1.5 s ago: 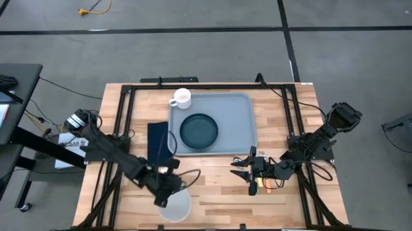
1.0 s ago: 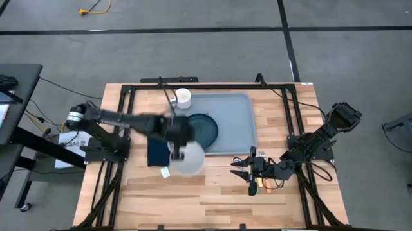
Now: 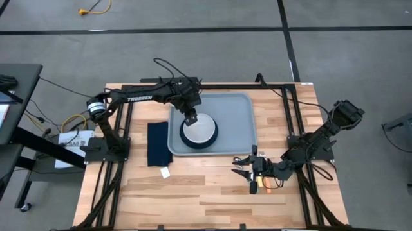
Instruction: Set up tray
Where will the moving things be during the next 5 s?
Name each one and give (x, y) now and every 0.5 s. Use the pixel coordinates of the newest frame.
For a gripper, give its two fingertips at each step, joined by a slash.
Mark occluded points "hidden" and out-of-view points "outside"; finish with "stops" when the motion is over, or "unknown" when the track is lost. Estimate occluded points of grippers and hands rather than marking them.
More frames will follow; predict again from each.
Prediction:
dark blue napkin: (159, 144) (159, 144) (159, 144) (159, 144) (159, 144) (159, 144) (159, 144) (159, 144) (159, 144) (158, 151) (157, 160)
robot's left gripper: (196, 115)/(196, 115) (193, 114)/(193, 114) (193, 114)/(193, 115) (194, 116)/(194, 117) (193, 114)/(194, 116) (188, 108)/(190, 114) (168, 112)/(170, 120) (156, 141)/(158, 149) (157, 154)/(158, 162) (158, 156)/(159, 163) (154, 171)/(154, 171)

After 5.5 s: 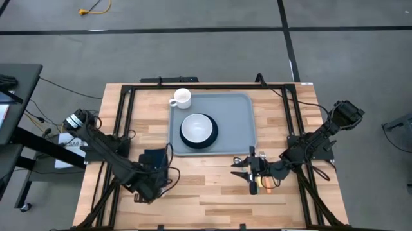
dark blue napkin: (156, 169) (168, 180) (174, 183) (179, 177) (178, 175) (177, 173) (177, 169) (177, 166) (179, 167) (203, 142) (217, 144)
robot's left gripper: (150, 179)/(150, 179) (158, 182)/(158, 182) (164, 182)/(164, 182) (168, 174)/(168, 174) (167, 172)/(167, 172) (169, 169)/(169, 169) (173, 165)/(173, 166) (173, 165)/(172, 168) (177, 155)/(175, 164) (174, 117)/(176, 128) (175, 111)/(180, 121)
robot's right gripper: (231, 172)/(231, 166) (227, 182)/(226, 176) (216, 184)/(214, 178) (194, 182)/(194, 173) (187, 186)/(188, 169) (184, 181)/(184, 164) (180, 172)/(180, 156) (180, 165)/(180, 165) (182, 163)/(182, 163) (203, 141)/(203, 141) (231, 119)/(231, 119)

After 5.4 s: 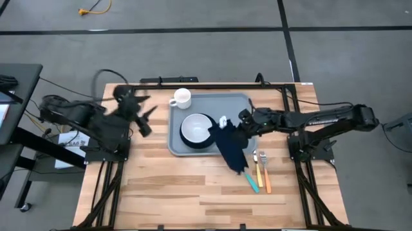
dark blue napkin: (229, 145) (223, 146) (232, 137) (232, 132) (233, 128) stops
robot's left gripper: (151, 97)/(157, 106) (147, 97)/(152, 106) (156, 103)/(161, 112) (157, 104)/(161, 114) (157, 105)/(161, 115) (159, 109)/(162, 118) (159, 110)/(162, 120) (158, 110)/(162, 120) (159, 110)/(163, 119) (164, 124)/(166, 132) (165, 137)/(165, 145)
robot's right gripper: (226, 135)/(226, 135) (219, 139)/(219, 139) (229, 123)/(229, 123) (229, 117)/(229, 117) (233, 113)/(233, 113) (232, 114)/(234, 113) (230, 116)/(237, 113) (233, 116)/(240, 113) (241, 107)/(249, 103) (249, 115)/(256, 111) (241, 128)/(246, 122)

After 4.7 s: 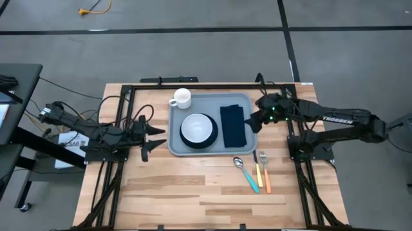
orange-handled fork: (266, 173) (266, 173) (266, 173) (266, 173) (266, 173) (266, 173) (266, 173) (266, 173) (265, 172) (264, 169) (259, 160)
robot's left gripper: (166, 131)/(167, 139) (165, 140)/(164, 149) (161, 143)/(159, 152) (160, 146)/(158, 155) stops
robot's right gripper: (244, 121)/(250, 116) (240, 136)/(247, 131) (253, 159)/(263, 156) (260, 170)/(271, 168) (261, 167)/(272, 165) (261, 166)/(272, 164) (261, 167)/(272, 164) (262, 167)/(267, 166) (263, 167)/(264, 167) (263, 168)/(263, 168) (259, 154)/(259, 154)

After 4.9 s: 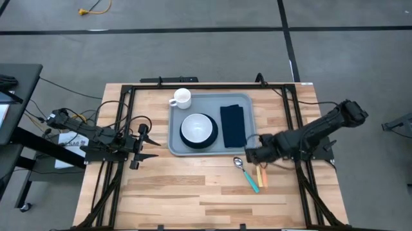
orange-handled fork: (263, 166) (245, 133) (236, 127) stops
robot's right gripper: (262, 159)/(262, 159) (244, 128)/(244, 128) (232, 120)/(232, 120) (231, 122)/(231, 122) (233, 122)/(233, 122) (232, 124)/(233, 124) (233, 126)/(235, 125) (230, 124)/(234, 123) (232, 133)/(235, 131) (235, 166)/(239, 162) (238, 170)/(241, 167)

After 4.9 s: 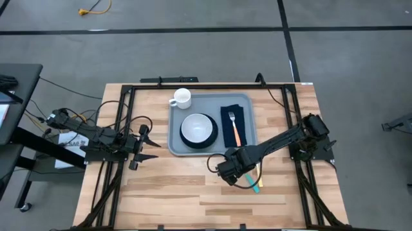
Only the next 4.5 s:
teal-handled spoon: (246, 175) (246, 175) (246, 175) (246, 175) (246, 175) (246, 175) (240, 159) (233, 144) (227, 129) (228, 130)
robot's right gripper: (238, 169)/(241, 166) (241, 173)/(244, 169) (242, 172)/(245, 169) (240, 171)/(243, 167) (241, 170)/(244, 167) (241, 172)/(244, 170) (240, 172)/(240, 172) (229, 153)/(229, 153) (224, 123)/(224, 123) (226, 124)/(226, 124)

